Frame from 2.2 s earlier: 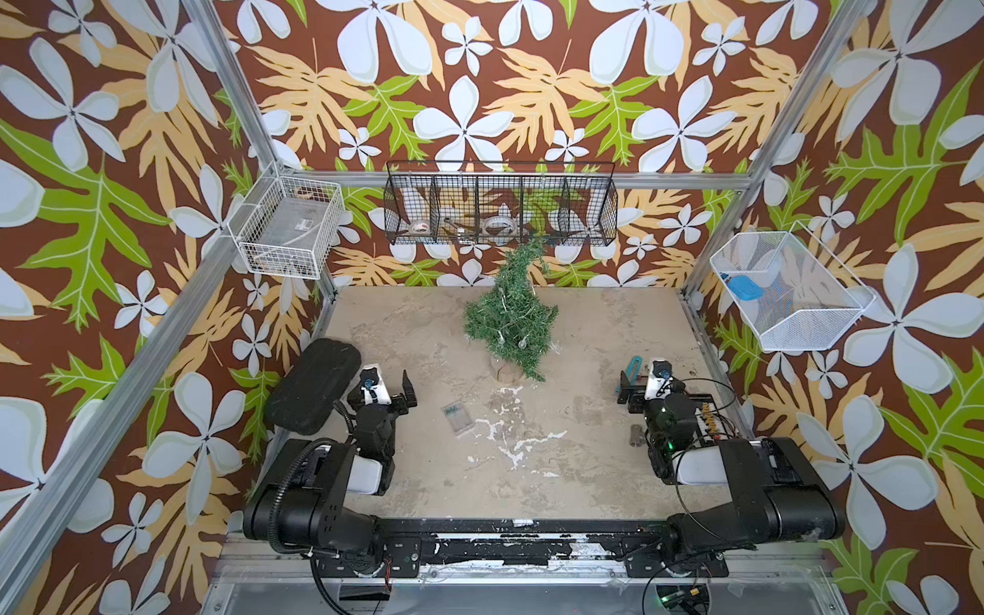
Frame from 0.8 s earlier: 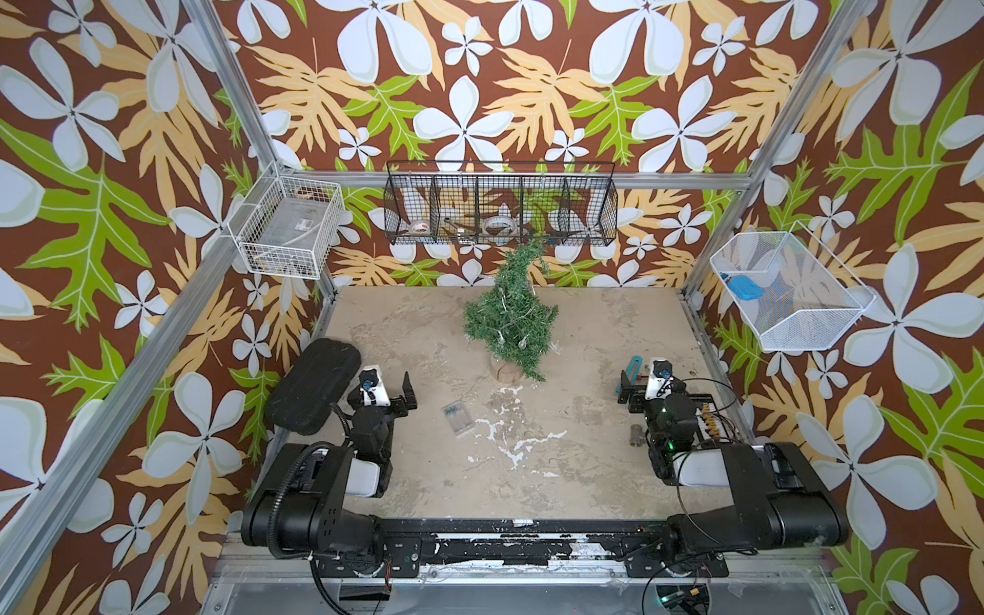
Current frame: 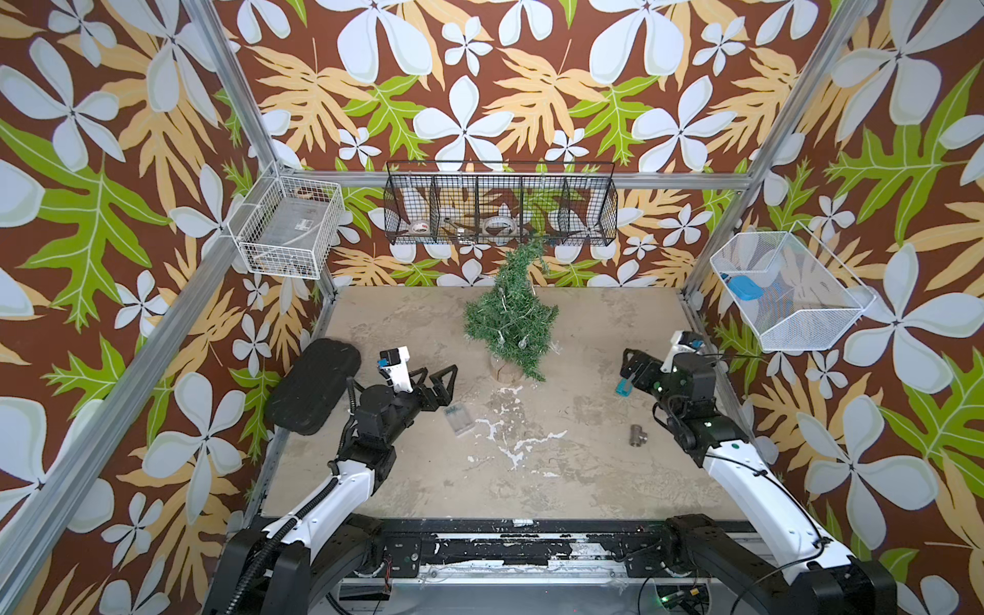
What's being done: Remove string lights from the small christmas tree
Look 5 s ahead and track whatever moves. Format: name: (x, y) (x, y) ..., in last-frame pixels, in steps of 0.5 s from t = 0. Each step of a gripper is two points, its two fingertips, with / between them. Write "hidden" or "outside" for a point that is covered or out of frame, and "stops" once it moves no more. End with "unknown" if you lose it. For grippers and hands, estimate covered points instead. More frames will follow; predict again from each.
robot's left gripper: (425, 368)/(453, 366) (411, 390)/(442, 381) (398, 406)/(426, 389) (397, 406)/(424, 389) (398, 406)/(424, 389) (401, 406)/(427, 390) (409, 402)/(433, 388) stops
robot's right gripper: (626, 352)/(658, 367) (555, 381)/(566, 379) (531, 374)/(543, 372) (535, 369)/(536, 369) (553, 355)/(554, 355) (598, 287)/(598, 287) (563, 203)/(564, 203) (511, 178)/(512, 178) (442, 219)/(443, 219) (474, 286)/(474, 286) (590, 341)/(590, 341)

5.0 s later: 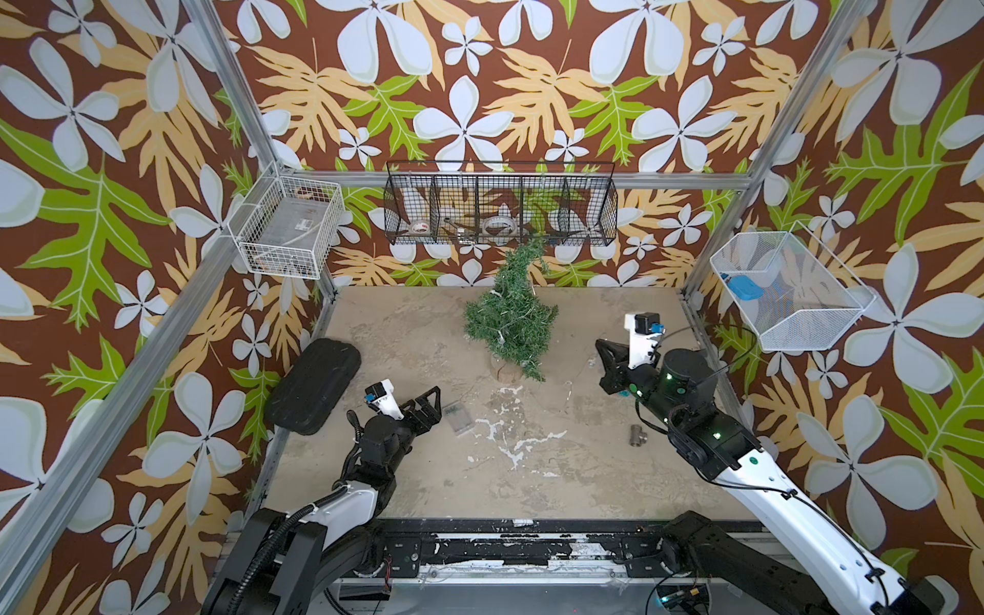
robot's right gripper: (596, 343)/(597, 343) (587, 395)/(588, 395) (546, 390)/(547, 390) (536, 390)/(540, 389) (531, 384)/(534, 383) (557, 370)/(557, 370) (605, 335)/(605, 335) (577, 303)/(578, 303) (577, 347)/(578, 347) (554, 350)/(554, 350) (553, 342)/(553, 342)

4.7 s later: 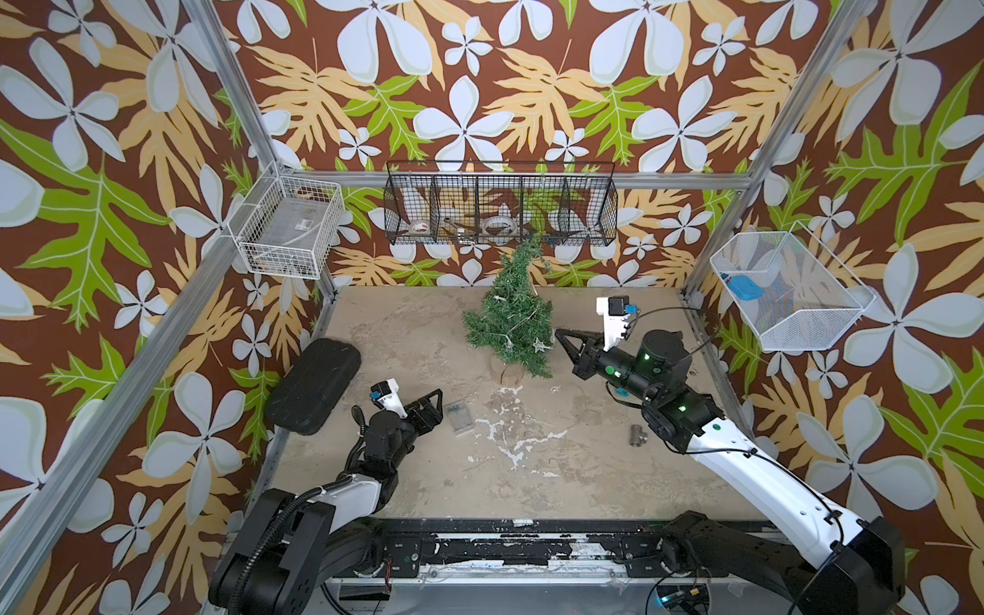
star string lights: (515, 332) (517, 332) (522, 324) (525, 320) (526, 320) (526, 320) (532, 317) (532, 310) (526, 302) (517, 296) (507, 295)
robot's left gripper: (418, 402)/(439, 391) (418, 401)/(439, 390) (419, 390)/(439, 381) (448, 373)/(464, 364) (474, 363)/(489, 354) (482, 364)/(495, 356) (498, 357)/(505, 354) stops
robot's right gripper: (556, 333)/(557, 333) (566, 336)/(566, 336) (599, 284)/(600, 284) (588, 261)/(589, 261) (587, 254)/(587, 254) (590, 257)/(591, 257) (597, 271)/(598, 271) (600, 232)/(601, 232) (579, 199)/(579, 199) (525, 180)/(526, 181) (474, 180)/(474, 180)

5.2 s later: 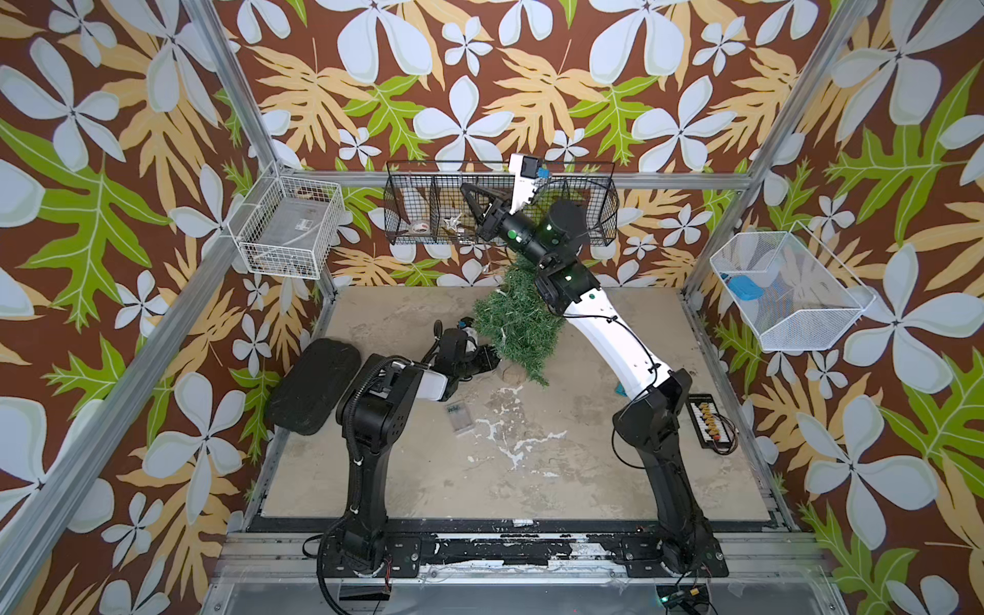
small christmas tree: (518, 317) (511, 320) (513, 321) (522, 320) (524, 318) (529, 317) (530, 317) (529, 316) (535, 314) stops
star string lights: (503, 295) (490, 302) (487, 304) (493, 304) (494, 302) (501, 297) (505, 295) (501, 294) (517, 283) (532, 280) (532, 299)
robot's right gripper: (461, 186)/(462, 186) (442, 201)/(442, 201) (458, 189)/(459, 189) (436, 208)/(436, 208) (427, 206)/(428, 206) (444, 181)/(444, 180) (481, 167)/(481, 167) (428, 193)/(428, 193) (482, 122)/(482, 122) (568, 83)/(568, 83) (553, 214)/(553, 214)

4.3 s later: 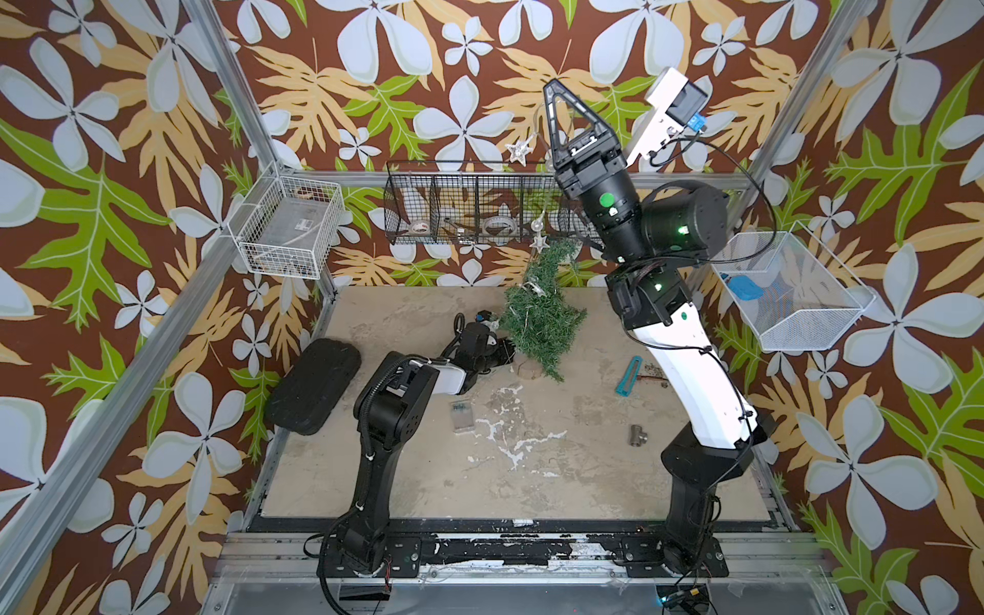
small christmas tree: (541, 312) (540, 311) (539, 310) (538, 309) (538, 309) (538, 309) (540, 311) (541, 314) (545, 315) (576, 325) (569, 339)
star string lights: (532, 274) (532, 293) (532, 312) (533, 321) (532, 321) (532, 322) (534, 323) (536, 323) (544, 323) (571, 337) (563, 353)
clear battery box: (463, 417) (464, 416) (465, 415) (466, 415) (466, 415) (466, 415) (468, 415) (476, 416) (479, 415) (484, 414) (501, 417)
robot's right gripper: (545, 86)/(545, 85) (584, 147)/(584, 147) (539, 308)/(539, 307) (571, 318)/(571, 317) (555, 337)/(566, 333) (542, 337)/(557, 331) (557, 336)/(558, 335) (559, 329)/(564, 327) (571, 356)/(573, 355) (593, 381)/(594, 381) (588, 399)/(588, 399)

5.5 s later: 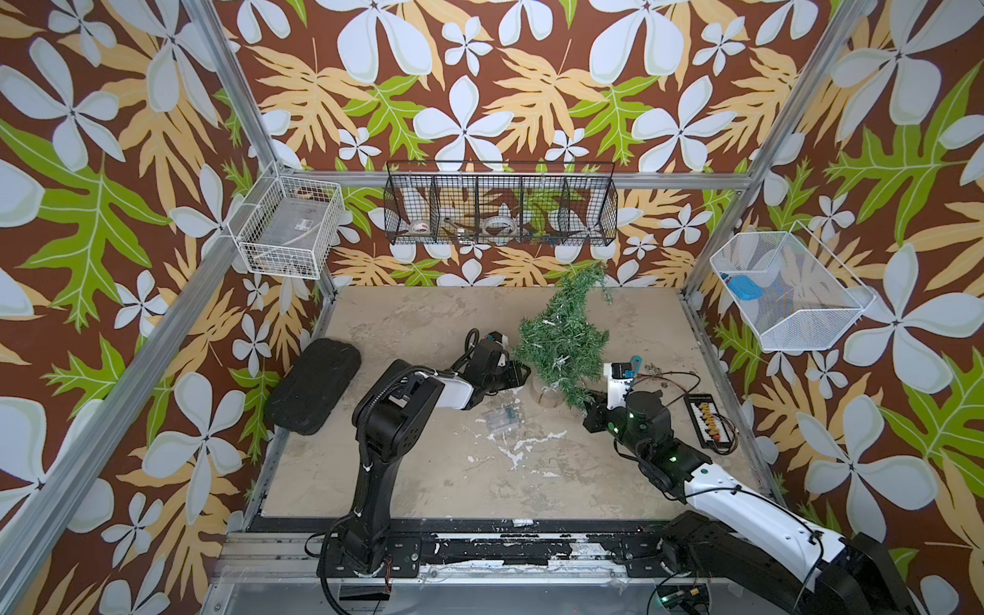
star string lights: (557, 354) (552, 349) (549, 343) (550, 343) (552, 344) (552, 344) (552, 344) (552, 344) (554, 343) (556, 340) (546, 320)
robot's right gripper: (581, 392)/(582, 392) (571, 386)/(572, 386) (570, 372)/(571, 372) (570, 373)/(571, 373) (574, 372)/(582, 371) (576, 374)/(596, 371) (566, 377)/(578, 374) (576, 376)/(577, 376) (585, 361)/(585, 361) (579, 319)/(579, 318) (541, 244)/(541, 244)

